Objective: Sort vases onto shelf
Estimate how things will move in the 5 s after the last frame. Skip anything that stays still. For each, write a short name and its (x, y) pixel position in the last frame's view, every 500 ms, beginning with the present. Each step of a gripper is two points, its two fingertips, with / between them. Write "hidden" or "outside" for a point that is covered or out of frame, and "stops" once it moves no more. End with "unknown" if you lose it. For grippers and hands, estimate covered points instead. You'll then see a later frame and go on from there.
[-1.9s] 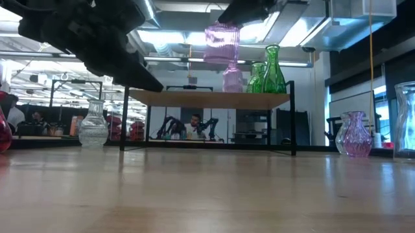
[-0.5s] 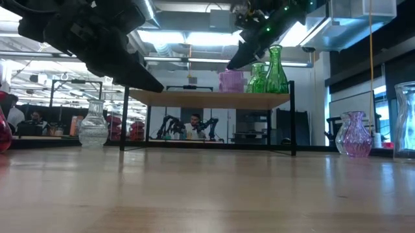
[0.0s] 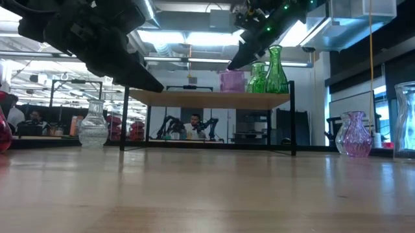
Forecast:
robot's right gripper: (229, 68)/(231, 68) (230, 70)/(233, 70) (225, 65)/(228, 64) (233, 67)/(236, 62) (236, 76)/(239, 68) (232, 68)/(234, 61) (281, 23)/(283, 25) (333, 55)/(340, 54) (339, 95)/(347, 94) (344, 109)/(351, 109) (347, 115)/(351, 115)

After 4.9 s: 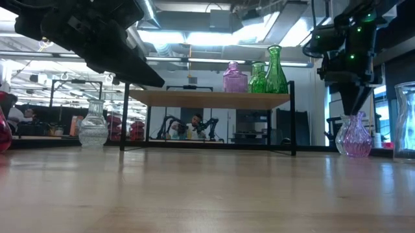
pink bulbous glass vase: (357, 137) (357, 137) (351, 126) (336, 100) (302, 70) (251, 53) (244, 70) (243, 75) stops
robot's right gripper: (346, 115)/(352, 115) (350, 119)/(351, 119) (345, 105)/(345, 105) (350, 78)/(350, 78) (304, 40)/(304, 40) (252, 26)/(252, 26) (247, 48)/(247, 48) (245, 57)/(245, 57) stops

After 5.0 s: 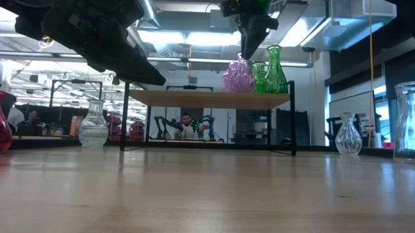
red bulbous glass vase: (1, 126) (1, 126) (1, 126) (1, 126) (1, 126) (1, 126) (2, 126) (8, 123) (69, 85) (157, 49) (192, 64)
robot's left gripper: (164, 81)/(157, 74) (165, 79)/(158, 72) (169, 61)/(164, 52) (91, 60)/(88, 53) (29, 58)/(33, 57) outside outside outside (75, 54)/(75, 54) (160, 21)/(160, 21) (191, 53)/(190, 54)
robot's right gripper: (246, 59)/(244, 57) (242, 40)/(240, 39) outside/(254, 5) (297, 1)/(286, 8) (289, 50)/(279, 49) (291, 46)/(281, 48) (292, 46)/(281, 49) (292, 46)/(281, 49) (289, 43)/(279, 46) (289, 45)/(279, 48) (286, 47)/(278, 51)

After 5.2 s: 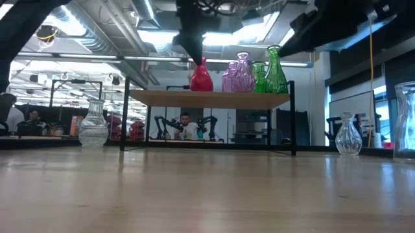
red bulbous glass vase: (201, 78) (204, 82) (206, 83) stops
robot's left gripper: (200, 64)/(200, 64) (202, 71)/(202, 72) (207, 72)/(207, 72) (210, 70)/(209, 72) (213, 52)/(213, 54) (159, 30)/(160, 29) (112, 33)/(112, 31) outside outside stops
robot's right gripper: (288, 51)/(280, 55) (290, 62)/(282, 64) (291, 62)/(283, 65) stops

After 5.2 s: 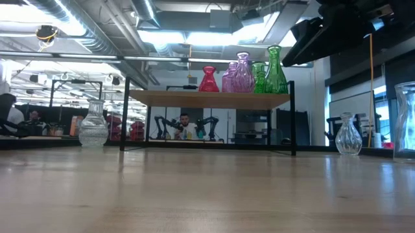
red ribbed glass bottle: hidden hidden hidden (84, 31) (165, 32) (195, 57) (202, 69) (205, 74) stops
robot's left gripper: outside outside outside outside (167, 0)/outside (190, 32)/(190, 32) (197, 52)/(197, 52) (202, 54)/(202, 54) (204, 53)/(206, 53) (213, 49)/(216, 48) (191, 26)/(193, 24)
robot's right gripper: (295, 62)/(285, 64) (295, 62)/(284, 64) (291, 57)/(282, 59) (337, 41)/(319, 49) (381, 22)/(355, 36) (362, 24)/(344, 38) (359, 36)/(342, 46) (358, 36)/(342, 46) (358, 36)/(342, 46) (358, 36)/(342, 46) (362, 40)/(345, 50)

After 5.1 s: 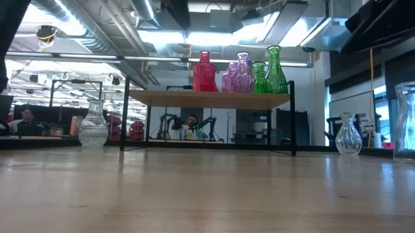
robot's left gripper: (188, 30)/(190, 28) (191, 66)/(194, 66) (203, 71)/(206, 71) (211, 62)/(214, 61) (228, 29)/(229, 24) outside outside outside outside stops
robot's right gripper: (365, 40)/(347, 50) (364, 41)/(347, 51) (361, 41)/(345, 51) (362, 42)/(345, 51) (366, 14)/(345, 29) outside outside outside outside outside outside

